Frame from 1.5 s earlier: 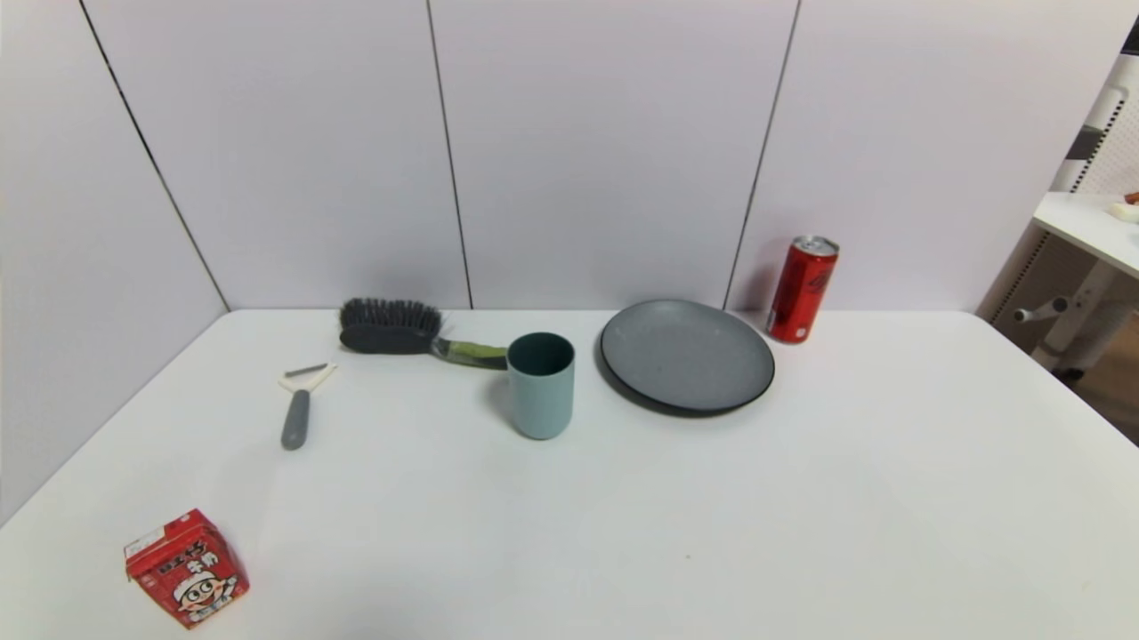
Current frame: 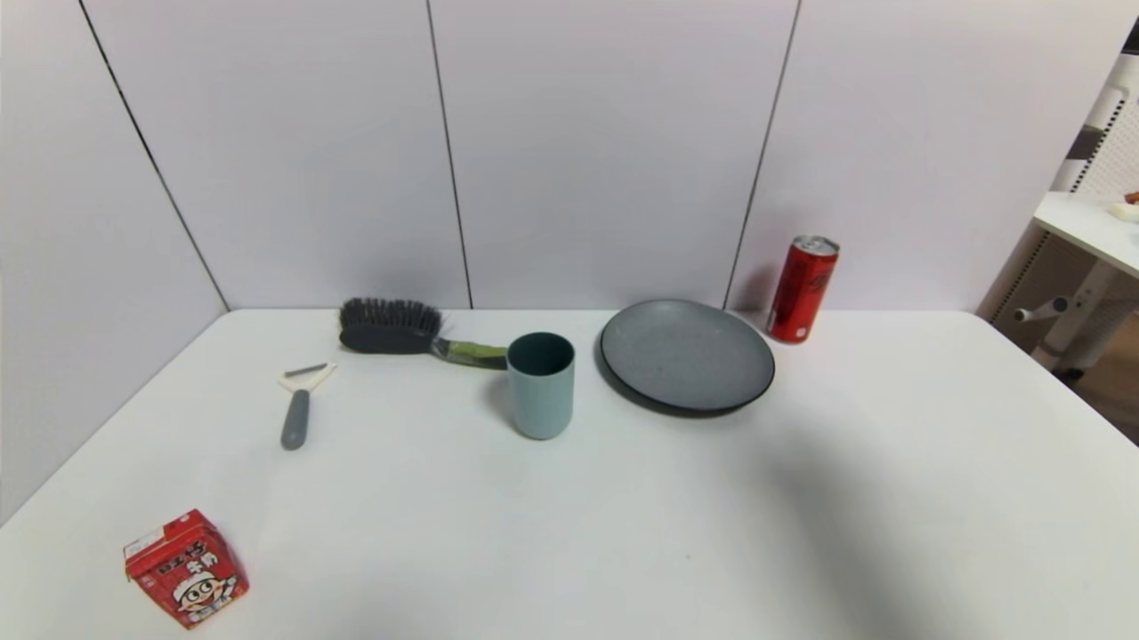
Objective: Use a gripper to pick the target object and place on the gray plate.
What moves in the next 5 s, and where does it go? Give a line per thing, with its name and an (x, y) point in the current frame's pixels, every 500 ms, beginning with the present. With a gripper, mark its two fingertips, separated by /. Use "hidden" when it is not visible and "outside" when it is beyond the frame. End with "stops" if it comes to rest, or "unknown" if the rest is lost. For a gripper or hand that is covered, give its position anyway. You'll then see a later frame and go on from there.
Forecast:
red soda can: (801, 290) (801, 290) (801, 290) (801, 290) (801, 290) (801, 286) (808, 267) (803, 254) (779, 257) (735, 277) (690, 297)
robot's right gripper: outside (883, 187)/(988, 179) (790, 271)/(869, 263) (783, 285)/(856, 280) (764, 280)/(832, 274) (773, 271)/(810, 267) (781, 257)/(816, 254) (800, 215)/(837, 210) (731, 252)/(765, 238) (682, 259)/(713, 246) (665, 286)/(693, 274)

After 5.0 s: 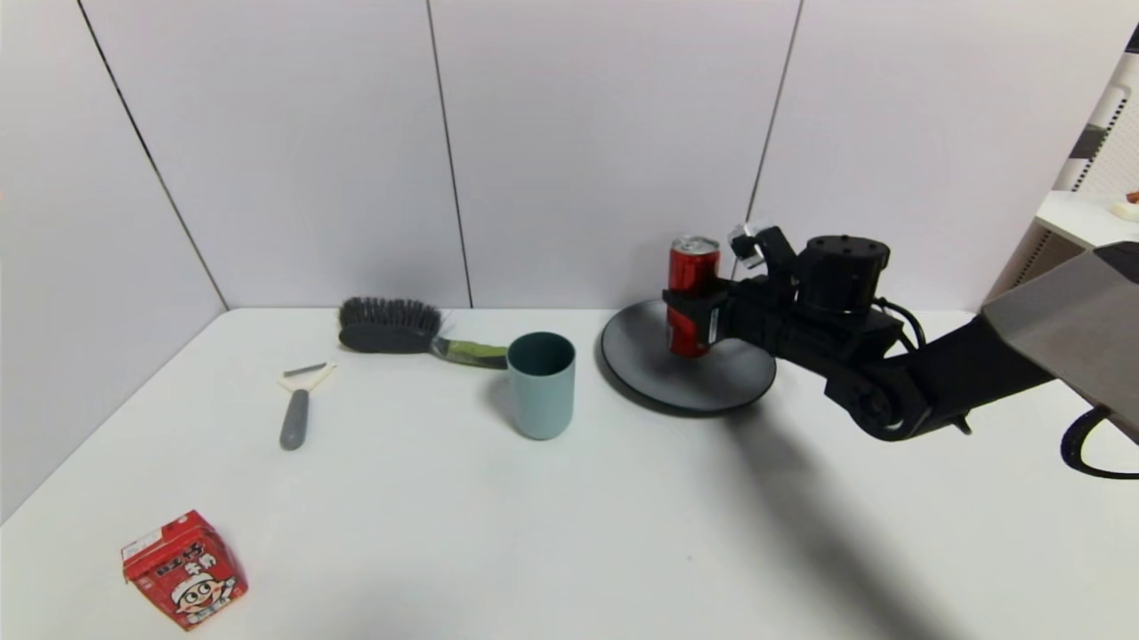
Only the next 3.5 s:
robot's right gripper: (665, 286)/(693, 274) (658, 297)/(696, 281) (682, 260)/(735, 239) (843, 226)/(918, 189) (1096, 554)/outside outside stops

